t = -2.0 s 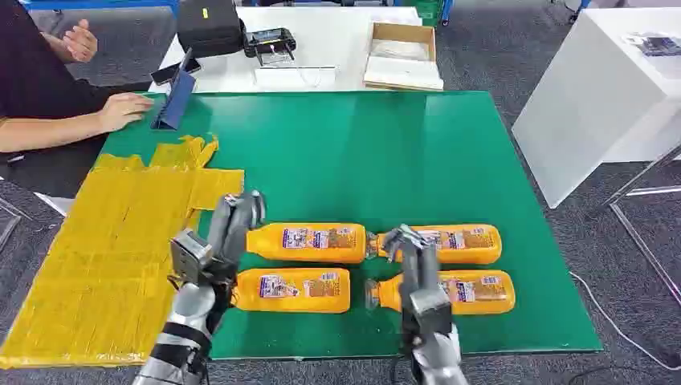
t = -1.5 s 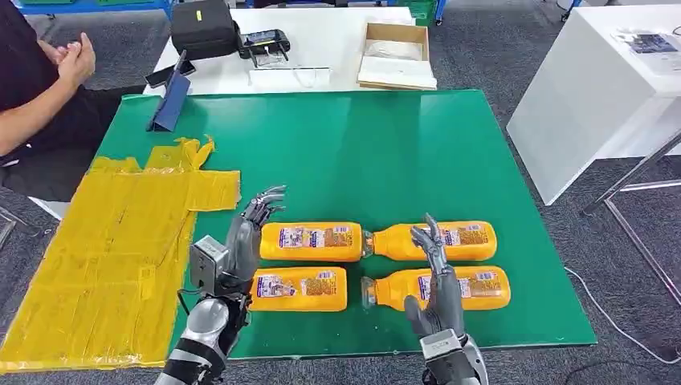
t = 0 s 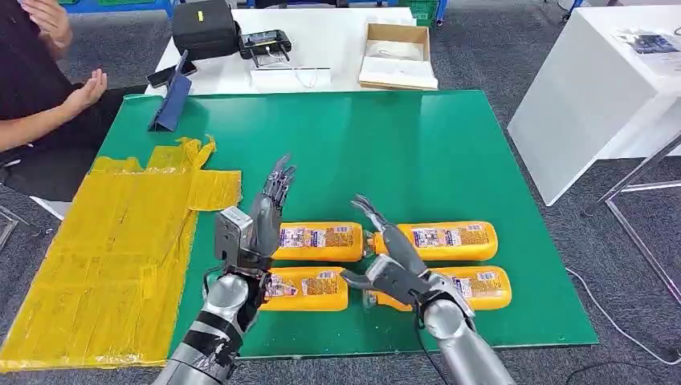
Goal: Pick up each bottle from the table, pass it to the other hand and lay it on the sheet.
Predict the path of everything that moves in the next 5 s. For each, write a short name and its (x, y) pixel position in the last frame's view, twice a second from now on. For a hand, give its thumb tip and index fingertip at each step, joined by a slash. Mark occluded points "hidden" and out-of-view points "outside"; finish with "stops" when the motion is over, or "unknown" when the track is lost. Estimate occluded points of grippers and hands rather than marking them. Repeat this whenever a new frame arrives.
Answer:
orange detergent bottle: (283, 289) (283, 289) (283, 289) (283, 289) (283, 289) (280, 289) (278, 287) (275, 289) (277, 284) (283, 251) (288, 242)
left robot hand: (264, 200)/(289, 155) (247, 194)/(270, 150) (229, 198)/(248, 155) (214, 206)/(232, 162) (207, 203)/(224, 159) (201, 204)/(216, 159) (195, 205)/(211, 160) (177, 199)/(188, 159) (122, 182)/(96, 168) (141, 169)/(89, 164) (181, 189)/(142, 178)
right robot hand: (342, 274)/(353, 201) (301, 296)/(295, 224) (284, 303)/(271, 240) (281, 305)/(270, 250) (279, 315)/(266, 256) (277, 319)/(265, 267) (282, 322)/(271, 269) (284, 319)/(269, 272) (290, 311)/(277, 267) (292, 287)/(295, 236) (288, 290)/(305, 231)
human hand on the left: (94, 74)/(101, 70) (84, 62)/(91, 56) (43, 26)/(43, 14) (62, 29)/(77, 43) (86, 80)/(98, 74) (83, 71)/(95, 62) (52, 46)/(67, 34) (24, 29)/(19, 13) (74, 75)/(83, 61) (87, 96)/(96, 86) (73, 56)/(80, 42)
human hand on the right: (43, 2)/(23, 1) (68, 40)/(49, 44) (82, 71)/(76, 87) (81, 54)/(71, 65) (42, 11)/(22, 13) (68, 48)/(40, 54) (80, 78)/(76, 97) (96, 81)/(97, 91) (68, 53)/(58, 62) (30, 12)/(11, 16) (67, 49)/(50, 58)

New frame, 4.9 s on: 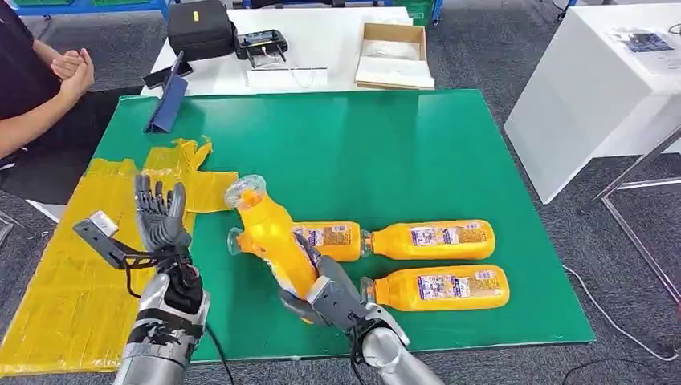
orange detergent bottle: (280, 248) (320, 220) (337, 212) (293, 221) (249, 231) (239, 235) (237, 235) (171, 190) (157, 190) (158, 215) (154, 224)
left robot hand: (180, 184)/(139, 174) (187, 207)/(153, 191) (216, 228)/(188, 179) (230, 231)/(197, 178) (243, 235)/(205, 177) (248, 237)/(212, 185) (253, 239)/(215, 188) (215, 191)/(190, 145) (206, 194)/(200, 148) (198, 222)/(203, 181) (193, 236)/(203, 193)
right robot hand: (282, 295)/(296, 234) (312, 271)/(340, 218) (331, 261)/(356, 206) (298, 268)/(311, 212) (266, 275)/(265, 218) (256, 277)/(254, 221) (254, 278)/(255, 220) (287, 267)/(291, 194) (303, 268)/(305, 194) (309, 272)/(306, 206) (311, 264)/(314, 202)
human hand on the left: (79, 64)/(85, 49) (50, 23)/(60, 15) (45, 45)/(53, 18) (63, 69)/(75, 47) (81, 93)/(98, 76) (66, 62)/(76, 50) (34, 24)/(39, 11) (59, 41)/(70, 36) (58, 49)/(69, 47) (60, 56)/(69, 45) (63, 62)/(75, 52)
human hand on the right: (72, 52)/(53, 62) (47, 36)/(37, 43) (66, 36)/(51, 45) (47, 21)/(29, 25) (27, 5)/(7, 6) (49, 40)/(28, 46) (62, 66)/(49, 83) (81, 62)/(72, 76) (77, 56)/(66, 64) (59, 52)/(40, 62) (57, 68)/(38, 79)

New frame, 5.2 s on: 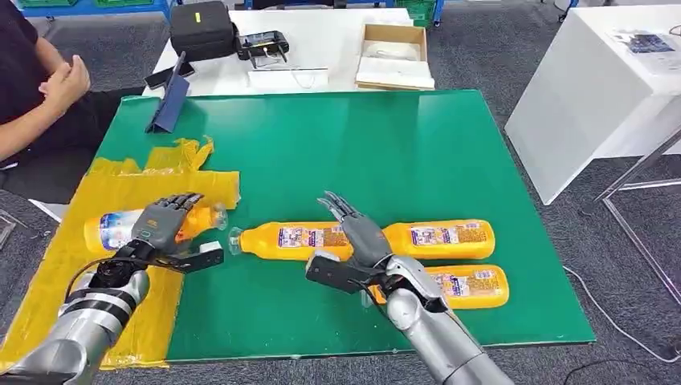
orange detergent bottle: (152, 227) (161, 219) (161, 219) (161, 219) (161, 219) (152, 218) (95, 220) (11, 219) (45, 122) (180, 64) (218, 63)
orange detergent bottle: (298, 241) (298, 241) (298, 241) (298, 241) (298, 241) (301, 241) (306, 243) (325, 228) (382, 173) (340, 182) (288, 200)
orange detergent bottle: (431, 240) (431, 240) (431, 240) (431, 240) (432, 241) (436, 242) (443, 245) (448, 246) stops
left robot hand: (191, 240)/(202, 196) (196, 242)/(221, 198) (208, 224)/(222, 182) (212, 208)/(220, 167) (190, 205)/(213, 155) (195, 203)/(221, 158) (201, 189)/(236, 150) (195, 179)/(237, 145) (171, 181)/(206, 153) (202, 220)/(232, 182) (227, 231)/(249, 191)
right robot hand: (311, 261)/(318, 199) (292, 251)/(298, 192) (280, 252)/(290, 200) (272, 254)/(286, 207) (278, 258)/(298, 215) (288, 260)/(311, 221) (309, 265)/(322, 226) (328, 255)/(344, 220) (368, 217)/(405, 189) (335, 232)/(362, 189) (294, 255)/(311, 201)
human hand on the left: (64, 64)/(78, 56) (83, 93)/(104, 98) (78, 87)/(101, 91) (67, 78)/(86, 77) (64, 84)/(66, 67) (163, 197)/(183, 183) (119, 217)/(133, 204) (49, 201)/(43, 221) outside (155, 28)/(174, 41) (213, 34)/(227, 50)
human hand on the right: (57, 77)/(40, 87) (75, 81)/(64, 91) (76, 81)/(66, 93) (74, 83)/(65, 96) (66, 89)/(53, 104) (68, 89)/(54, 105) (68, 86)/(55, 101) (70, 88)/(61, 100) (92, 107)/(108, 113) (105, 105)/(121, 102) (105, 110)/(119, 105)

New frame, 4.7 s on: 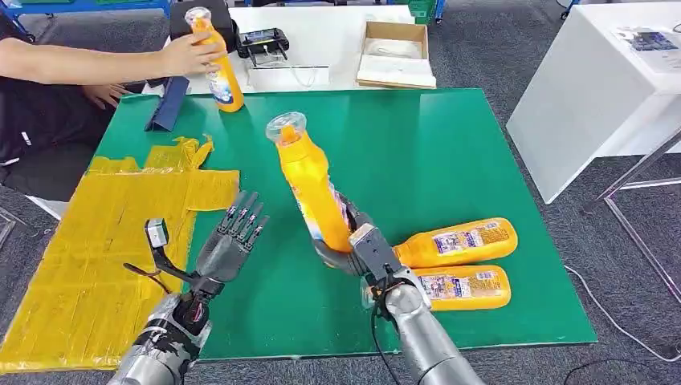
orange detergent bottle: (314, 191) (270, 206) (270, 200) (266, 204) (265, 213) (262, 217) (235, 181) (196, 151) (170, 219) (178, 239) (181, 243)
left robot hand: (213, 234)/(244, 191) (236, 229)/(253, 191) (247, 229)/(262, 175) (279, 237)/(283, 161) (276, 242)/(287, 185) (273, 243)/(280, 192) (257, 208)/(236, 158) (219, 177)/(179, 124) (181, 240)/(197, 200) (187, 261)/(203, 215) (201, 269)/(212, 216)
right robot hand: (315, 244)/(336, 192) (280, 263)/(295, 207) (275, 256)/(300, 206) (270, 258)/(295, 211) (269, 266)/(294, 219) (268, 270)/(290, 223) (286, 268)/(297, 205) (331, 241)/(343, 178) (399, 227)/(417, 156) (425, 295)/(436, 218) (429, 311)/(434, 237)
human hand on the left: (206, 35)/(221, 48) (217, 33)/(231, 51) (66, 126)/(81, 136) (61, 127)/(73, 108) (33, 49)/(49, 43) (23, 22)/(45, 31) (31, 40)/(57, 46) (19, 43)/(51, 45) (15, 30)/(40, 36) (28, 57)/(57, 57) (9, 39)/(19, 30)
human hand on the right: (103, 107)/(119, 104) (105, 112)/(119, 106) (92, 87)/(111, 111) (83, 83)/(81, 101) (40, 37)/(24, 49) (30, 24)/(6, 33) (35, 37)/(14, 46) (32, 38)/(2, 45) (32, 34)/(9, 38) (38, 49)/(13, 66) (82, 33)/(80, 49)

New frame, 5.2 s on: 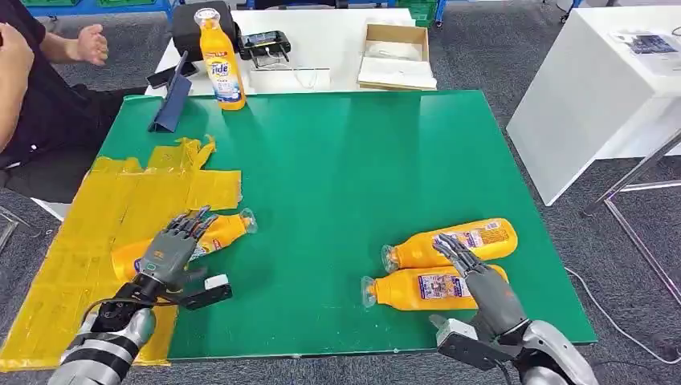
orange detergent bottle: (182, 245) (182, 246) (197, 283) (186, 245) (159, 229) (143, 220) hidden hidden hidden (208, 82) (209, 81)
orange detergent bottle: (437, 288) (437, 288) (441, 289) (441, 289) (441, 289) (437, 293) (429, 301) (410, 303) (392, 305) (376, 307) (362, 308)
left robot hand: (206, 272)/(216, 216) (200, 247)/(184, 187) (179, 282)/(166, 204) (176, 268)/(194, 194) (172, 259)/(200, 188) (173, 249)/(206, 182) (179, 239)/(214, 175) stops
right robot hand: (431, 317)/(433, 245) (439, 317)/(437, 247) (413, 289)/(409, 222) (487, 308)/(471, 255) (489, 300)/(475, 251) (485, 304)/(472, 255) (472, 325)/(461, 272) (453, 327)/(441, 271) (433, 328)/(421, 271) (416, 330)/(403, 271) (402, 334)/(387, 273)
human hand on the left: (2, 32)/(4, 19) (60, 72)/(83, 82) (183, 202)/(203, 192) (170, 202)/(193, 188) (157, 217)/(183, 198) (149, 225)/(177, 203) outside outside outside (128, 92)/(131, 68) (74, 140)/(91, 131)
human hand on the right: (100, 27)/(106, 43) (57, 47)/(66, 66) (78, 97)/(93, 110) (86, 107)/(98, 120) (79, 103)/(92, 117) (77, 101)/(90, 115) (82, 101)/(93, 116) outside outside outside (77, 98)/(94, 112)

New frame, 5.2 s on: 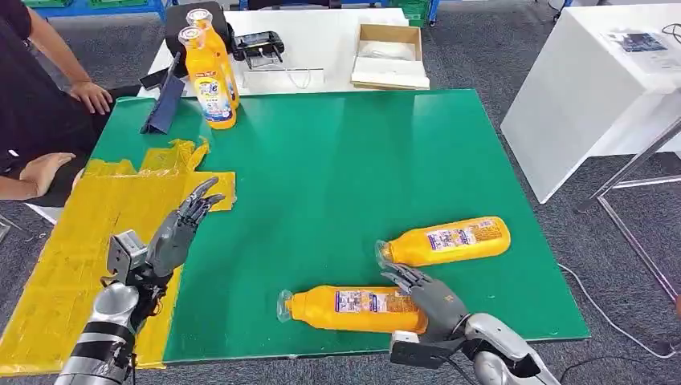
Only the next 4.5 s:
orange detergent bottle: (356, 308) (353, 301) (360, 296) (366, 290) (376, 286) (397, 285) (367, 284) (354, 263) (349, 232) (331, 223)
orange detergent bottle: (446, 241) (447, 242) (451, 240) (456, 237) (462, 234) (475, 231) (467, 231) (467, 231) (472, 232) (473, 233)
left robot hand: (181, 236)/(217, 178) (179, 251)/(213, 191) (179, 246)/(214, 187) (179, 240)/(215, 182) (182, 234)/(219, 177) (196, 225)/(235, 169) (190, 200)/(232, 148) (197, 197)/(237, 143) (236, 203)/(250, 141) (268, 215)/(263, 147)
right robot hand: (396, 336)/(381, 273) (368, 325)/(359, 254) (373, 319)/(359, 252) (377, 313)/(359, 250) (388, 308)/(367, 251) (421, 308)/(409, 261) (391, 327)/(390, 269) (371, 318)/(384, 261) (362, 288)/(381, 235) (347, 278)/(364, 224)
human hand on the left: (53, 160)/(75, 156) (30, 150)/(55, 149) (32, 149)/(57, 148) (34, 148)/(59, 147) (36, 147)/(60, 146) (34, 148)/(60, 148) (29, 153)/(55, 154) (28, 153)/(53, 154) (29, 150)/(54, 150) (30, 148)/(55, 148)

